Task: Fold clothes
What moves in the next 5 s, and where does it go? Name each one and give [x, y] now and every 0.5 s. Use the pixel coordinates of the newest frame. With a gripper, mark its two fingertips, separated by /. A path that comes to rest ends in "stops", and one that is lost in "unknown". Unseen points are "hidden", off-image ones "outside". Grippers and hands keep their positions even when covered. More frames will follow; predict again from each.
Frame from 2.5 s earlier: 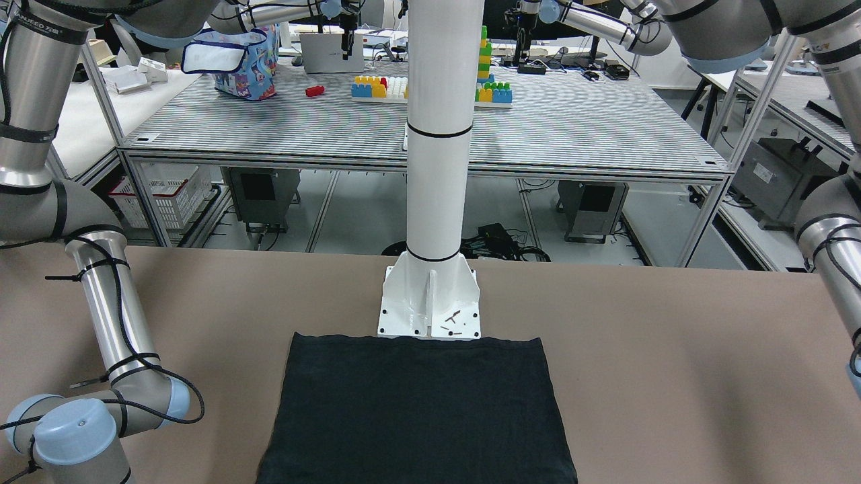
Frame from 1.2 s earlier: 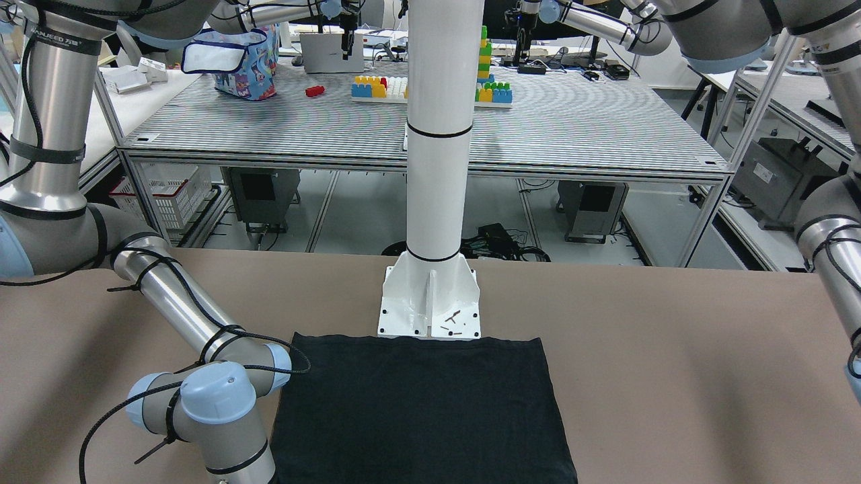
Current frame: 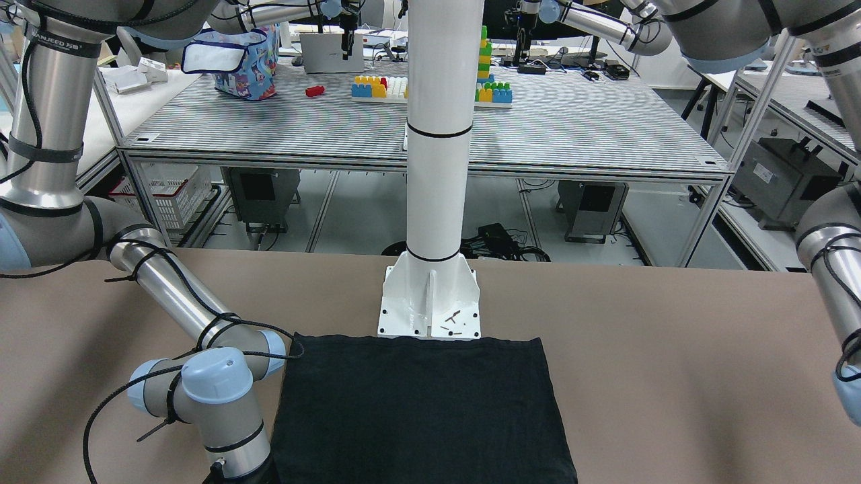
left gripper: outside outside outside [273, 483]/[318, 482] [249, 483]/[295, 483] [241, 483]/[288, 483] stops

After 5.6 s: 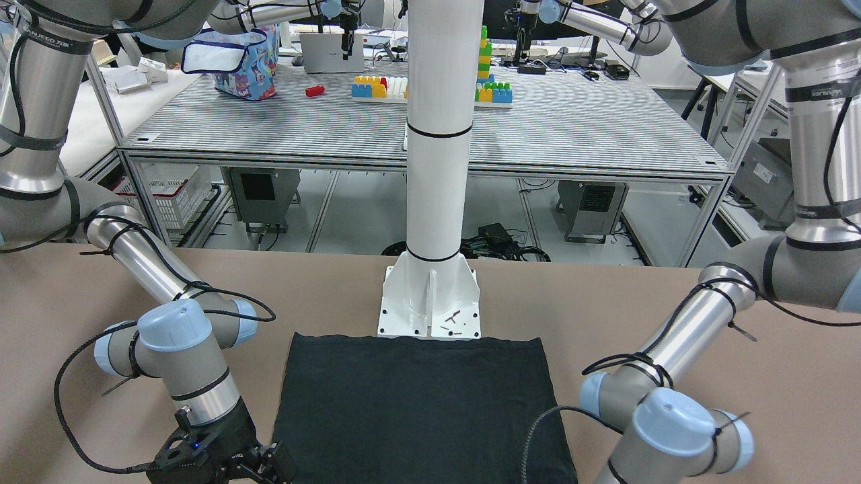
left gripper: [239, 483]/[287, 483] [241, 483]/[288, 483] [242, 483]/[289, 483] [242, 483]/[291, 483] [272, 447]/[316, 455] [278, 389]/[313, 399] [279, 349]/[304, 357] [286, 334]/[303, 336] [289, 335]/[303, 337] [293, 335]/[303, 337] [297, 332]/[305, 333]
right gripper: outside outside outside outside [510, 472]/[556, 479] [503, 441]/[547, 448] [500, 418]/[544, 425] [501, 410]/[546, 418] [502, 411]/[547, 419] [505, 406]/[547, 414] [512, 383]/[546, 389]

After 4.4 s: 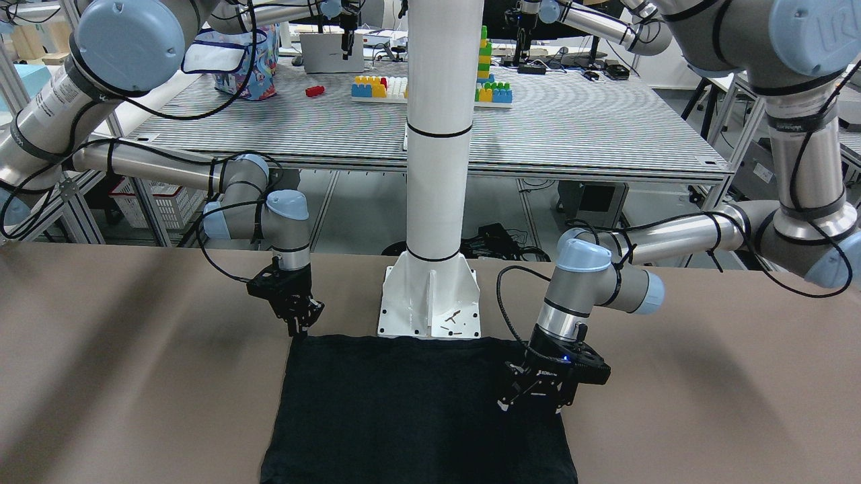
black garment: [420, 413] [420, 413] [420, 413] [420, 413] [420, 413] [420, 413] [421, 411] [419, 406] [413, 396] [406, 390] [403, 407]
left gripper: [292, 336]/[303, 337] [296, 333]/[304, 334] [300, 330]/[306, 330] [304, 327]/[308, 327] [304, 327]/[308, 327] [304, 328]/[308, 328] [306, 324]/[310, 324] [304, 310]/[308, 310] [295, 278]/[299, 278] [290, 264]/[294, 264] [277, 310]/[282, 310]
right gripper: [503, 411]/[548, 419] [510, 388]/[547, 394] [517, 365]/[546, 369] [524, 342]/[545, 344] [529, 340]/[542, 340] [534, 339]/[540, 339] [541, 334]/[546, 334] [547, 325]/[551, 325] [547, 309]/[551, 309] [543, 305]/[547, 305] [551, 351]/[555, 351]

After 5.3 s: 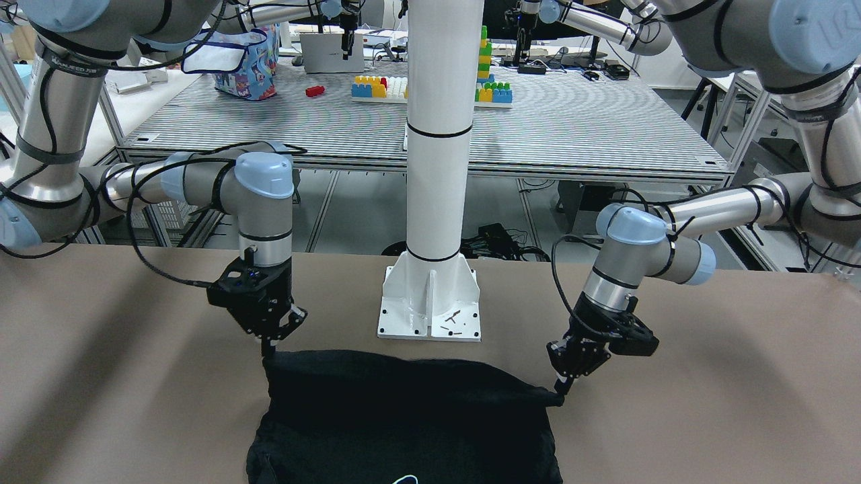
black garment: [402, 424] [395, 441] [389, 458] [388, 465] [387, 473] stops
left gripper: [266, 355]/[272, 355] [222, 423]/[228, 423] [182, 483]/[188, 483] outside outside outside outside [215, 483]/[241, 483] [216, 481]/[241, 482] [218, 477]/[241, 480] [223, 468]/[239, 469]
right gripper: [558, 395]/[562, 395] [570, 442]/[574, 442] [580, 483]/[585, 483] outside outside outside outside outside outside outside outside

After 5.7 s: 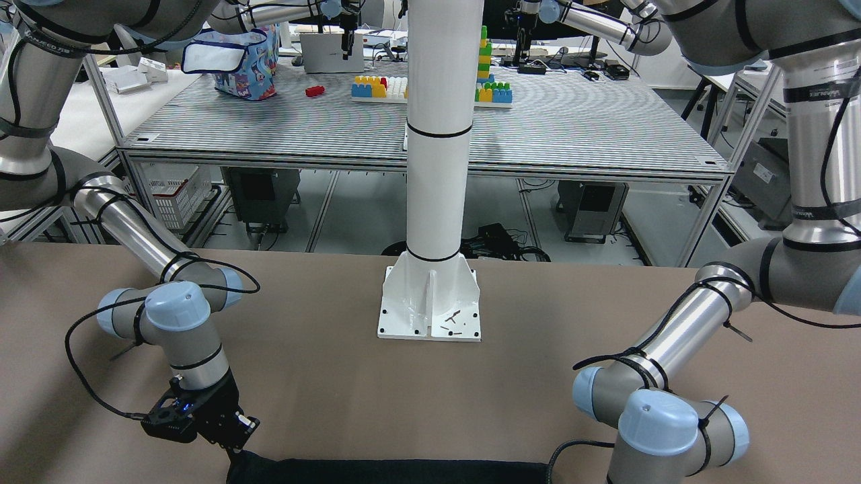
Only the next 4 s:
black garment: [383, 472] [361, 440] [356, 426] [366, 425] [369, 425] [369, 425] [369, 425] [375, 426] [384, 427]
left gripper: [231, 454]/[237, 453] [293, 358]/[297, 356] [316, 333]/[329, 332] [312, 360]/[341, 361] [301, 383]/[337, 386] [288, 403]/[326, 407] stops

